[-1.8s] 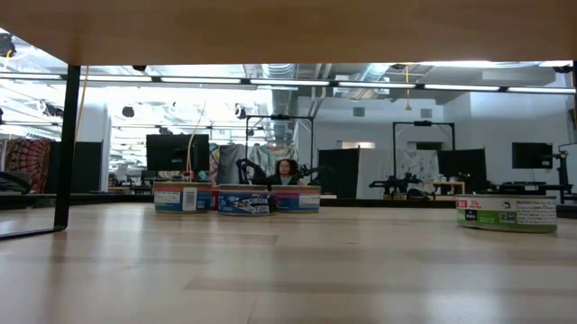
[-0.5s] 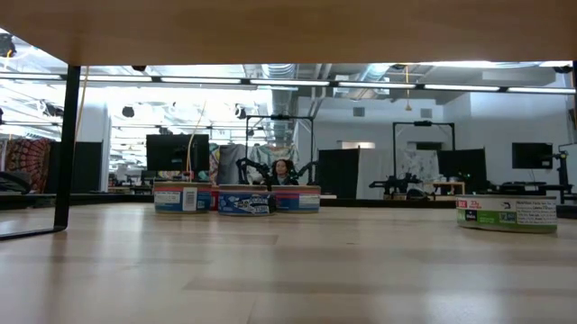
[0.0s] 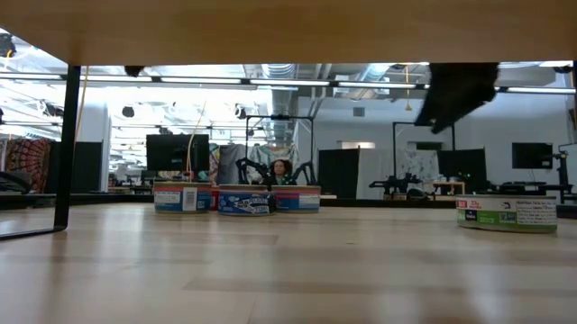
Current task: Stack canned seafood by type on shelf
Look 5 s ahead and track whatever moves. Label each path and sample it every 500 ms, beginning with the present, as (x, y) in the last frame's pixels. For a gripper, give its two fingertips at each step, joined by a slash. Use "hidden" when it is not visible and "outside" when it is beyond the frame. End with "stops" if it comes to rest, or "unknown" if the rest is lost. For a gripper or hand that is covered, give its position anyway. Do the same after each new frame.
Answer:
blue and orange seafood can: (182, 198) (182, 198) (182, 198) (182, 198) (182, 198) (181, 198) (176, 197) (170, 195) (161, 189) (154, 184) (154, 184)
left gripper: (135, 76)/(132, 76) (215, 127)/(206, 130) (215, 154)/(206, 155) (210, 173)/(201, 171) (187, 163)/(178, 160) (182, 173)/(173, 174) (171, 176)/(161, 177) (159, 180)/(149, 181) (157, 156)/(149, 156) (157, 130)/(150, 131) (148, 129)/(157, 129)
right gripper: (415, 125)/(434, 133) (373, 147)/(389, 151) (365, 155)/(375, 158) (360, 158)/(364, 160) (362, 138)/(369, 142) (352, 119)/(370, 124) (352, 117)/(370, 123) (352, 116)/(369, 122) (350, 113)/(366, 120) stops

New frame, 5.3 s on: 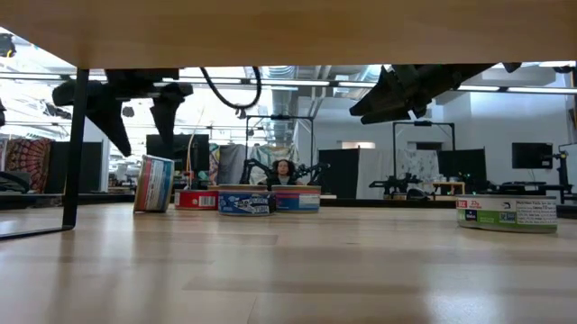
blue and orange seafood can: (154, 184) (152, 184) (145, 182) (170, 112) hidden hidden hidden hidden hidden hidden hidden
left gripper: (128, 156)/(169, 151) (132, 172)/(173, 166) (133, 176)/(164, 170) (158, 109)/(184, 106) outside outside outside outside outside outside outside
right gripper: (349, 112)/(362, 122) (349, 111)/(361, 121) (349, 110)/(361, 121) (351, 112)/(361, 121) (354, 125)/(359, 130) (357, 128)/(367, 133) (354, 121)/(365, 127) (348, 112)/(360, 119) (346, 108)/(358, 116) stops

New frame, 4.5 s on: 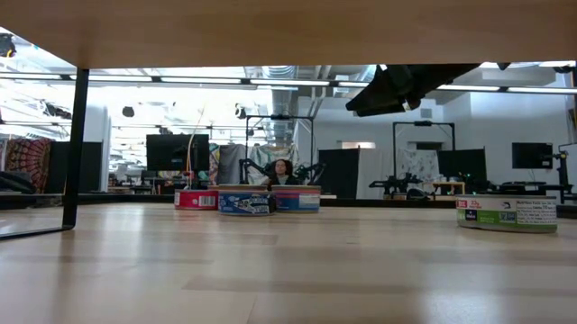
left gripper: outside outside outside outside (225, 139)/(214, 139) (217, 162)/(206, 161) (208, 184)/(198, 184) (200, 193)/(192, 193) (191, 193)/(185, 192) (193, 188)/(186, 187) (192, 187)/(185, 187)
right gripper: (345, 107)/(357, 115) (345, 106)/(356, 116) (344, 104)/(355, 116) (344, 86)/(353, 102) (344, 74)/(353, 92) (349, 87)/(359, 100) (354, 99)/(365, 108) (359, 110)/(369, 118) (361, 114)/(370, 123) stops

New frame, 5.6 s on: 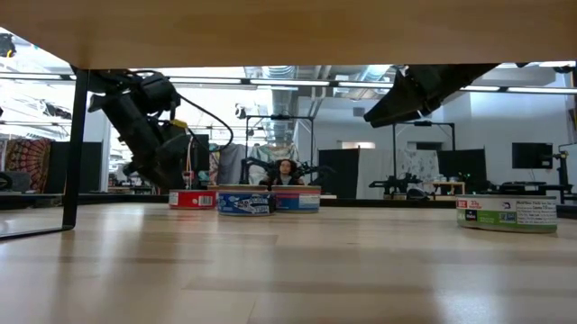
red seafood can: (192, 199) (187, 199) (181, 197) (179, 192) (165, 194) (163, 197) (160, 198) (155, 192) (149, 187) stops
left gripper: (183, 193)/(176, 193) (177, 193)/(171, 192) (171, 189)/(166, 188) (178, 170)/(172, 169) (175, 144)/(170, 144) (162, 159)/(158, 158) (150, 173)/(147, 171) (139, 185)/(141, 180) (127, 196)/(134, 188) (131, 192)/(134, 184) (144, 177)/(138, 172)
right gripper: (363, 118)/(372, 127) (363, 115)/(372, 125) (363, 112)/(371, 123) (362, 111)/(371, 122) (358, 105)/(367, 118) (356, 102)/(366, 116) (354, 98)/(364, 113) (353, 95)/(363, 111) (353, 92)/(362, 108) stops

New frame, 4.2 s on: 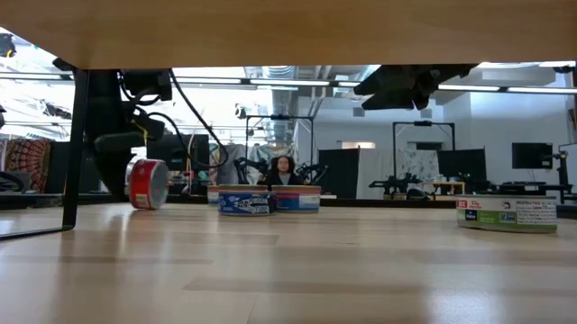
left gripper: (123, 201)/(132, 192) (136, 186)/(136, 179) (149, 172)/(140, 167) (158, 170)/(142, 167) (160, 182)/(141, 177) outside outside outside outside outside outside
right gripper: (352, 91)/(362, 107) (353, 90)/(362, 107) (353, 90)/(362, 106) (353, 87)/(361, 105) (352, 85)/(361, 103) outside outside outside outside (424, 54)/(427, 69) (424, 54)/(428, 68)

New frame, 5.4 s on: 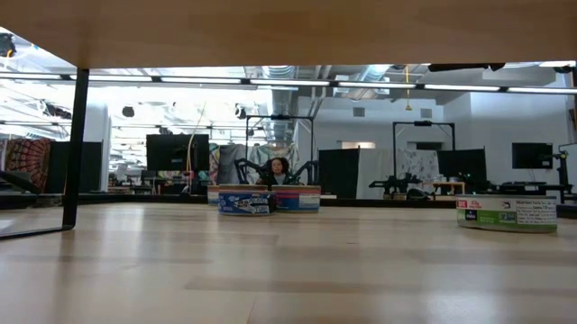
left gripper: outside outside outside outside outside outside outside outside outside (232, 109)/(226, 108) (226, 136)/(219, 135)
right gripper: (425, 54)/(428, 68) (425, 54)/(428, 68) (425, 54)/(428, 68) (425, 54)/(428, 68) (425, 54)/(428, 68) (425, 54)/(428, 68) (424, 54)/(427, 69) (419, 56)/(423, 71) outside (380, 82)/(392, 90) (378, 97)/(389, 103)

